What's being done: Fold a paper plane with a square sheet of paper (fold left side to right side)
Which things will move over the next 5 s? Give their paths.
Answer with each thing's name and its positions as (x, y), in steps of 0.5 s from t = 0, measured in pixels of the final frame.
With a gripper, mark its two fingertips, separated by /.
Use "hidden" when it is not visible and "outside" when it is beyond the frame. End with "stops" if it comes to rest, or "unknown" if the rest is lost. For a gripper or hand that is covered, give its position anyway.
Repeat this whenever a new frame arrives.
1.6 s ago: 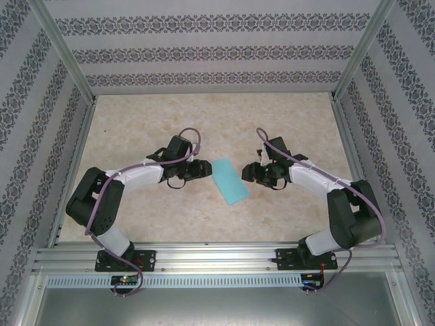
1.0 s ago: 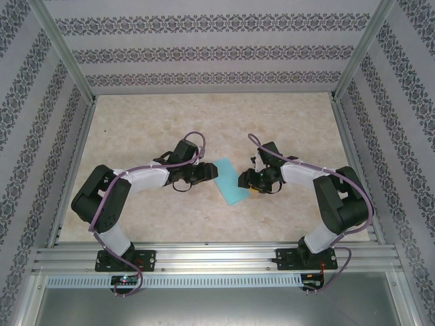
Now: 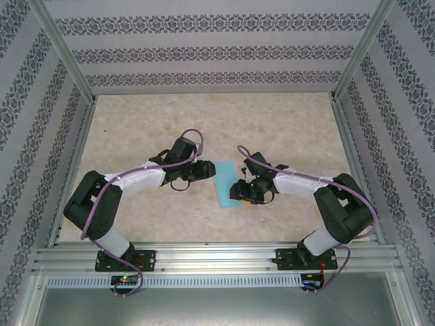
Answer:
robot's left gripper: (205, 175)/(214, 173) (216, 182)/(224, 181) (216, 185)/(223, 184) (216, 185)/(223, 184) (216, 185)/(223, 184) (216, 185)/(223, 184) (216, 185)/(223, 184) (215, 186)/(223, 184) (214, 182)/(223, 180) (224, 192)/(235, 196) (234, 193)/(246, 199)
robot's right gripper: (231, 198)/(241, 201) (239, 189)/(248, 193) (239, 189)/(247, 193) (236, 192)/(244, 196) (234, 190)/(241, 195) (231, 188)/(238, 193) (230, 186)/(237, 191) (231, 181)/(237, 187) (231, 180)/(236, 184) stops

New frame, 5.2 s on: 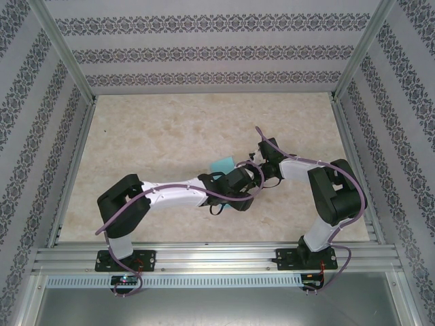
robot's left gripper: (234, 193)/(247, 200) (231, 195)/(243, 202) (235, 197)/(240, 200) (234, 195)/(242, 200) (230, 196)/(243, 206) (229, 196)/(241, 204) (231, 196)/(239, 202) (234, 195)/(239, 198) (236, 196)/(236, 196) (234, 198)/(235, 198) (225, 192)/(226, 192)
robot's right gripper: (233, 180)/(236, 183) (233, 180)/(236, 183) (234, 182)/(236, 184) (234, 183)/(237, 185) (233, 182)/(236, 184) (233, 181)/(236, 184) (233, 182)/(236, 184) (233, 182)/(236, 185) (233, 180)/(237, 184) (242, 168)/(248, 175) (249, 187)/(251, 190)

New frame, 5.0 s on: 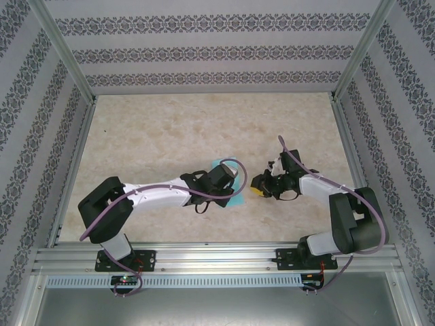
robot's left gripper: (225, 192)/(226, 192) (219, 190)/(220, 190) stops
robot's right gripper: (249, 187)/(251, 189) (239, 199)/(241, 200) stops

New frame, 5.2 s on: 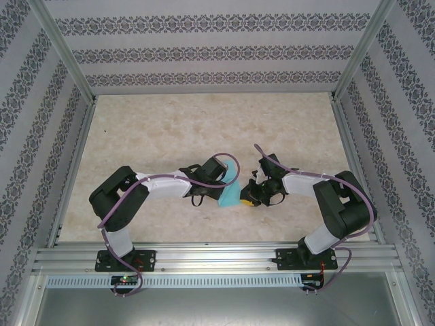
robot's left gripper: (217, 188)/(217, 188) (217, 188)/(217, 188) (217, 188)/(217, 188) (217, 189)/(217, 189) (217, 189)/(217, 189) (217, 189)/(217, 189) (217, 188)/(217, 189) (217, 188)/(217, 188) (216, 187)/(218, 188) (216, 187)/(221, 188) (225, 200)/(230, 200)
robot's right gripper: (239, 201)/(241, 202) (239, 201)/(241, 202) (239, 200)/(241, 202) (236, 186)/(238, 188) (229, 184)/(231, 185) (227, 186)/(229, 187) stops

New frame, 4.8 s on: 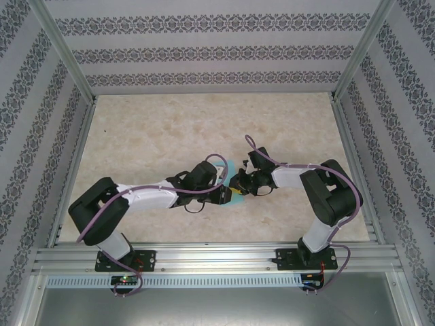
robot's left gripper: (226, 196)/(230, 196) (225, 200)/(230, 201) (223, 203)/(228, 203) stops
robot's right gripper: (229, 188)/(231, 190) (229, 188)/(231, 190) (229, 188)/(231, 190) (229, 188)/(231, 190) (229, 187)/(231, 188) (226, 192)/(226, 192) (224, 194)/(225, 195) (229, 189)/(230, 189) (238, 178)/(239, 178) (234, 175)/(235, 175) (229, 187)/(231, 187)

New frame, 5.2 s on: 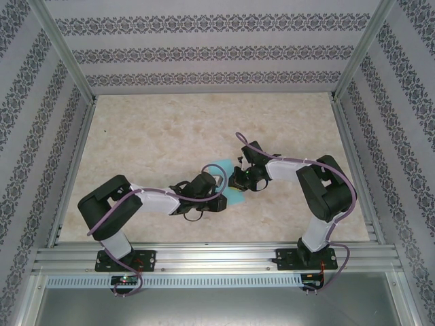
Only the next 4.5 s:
light blue folded paper: (226, 182) (226, 182) (226, 182) (226, 181) (226, 181) (226, 181) (227, 181) (227, 181) (230, 179) (234, 175)
robot's left gripper: (222, 204)/(225, 205) (216, 210)/(219, 211) (213, 196)/(218, 196) (229, 197)/(233, 197) (227, 200)/(231, 200) (225, 202)/(229, 201) (225, 202)/(229, 201) (225, 202)/(228, 202) (224, 202)/(228, 202) (213, 200)/(221, 199)
robot's right gripper: (229, 187)/(231, 187) (229, 187)/(230, 187) (231, 183)/(233, 184) (231, 183)/(233, 184) (231, 183)/(233, 184) (231, 191)/(232, 191) (227, 193)/(228, 193) (232, 184)/(234, 184) (239, 176)/(241, 177) (243, 173)/(247, 175)

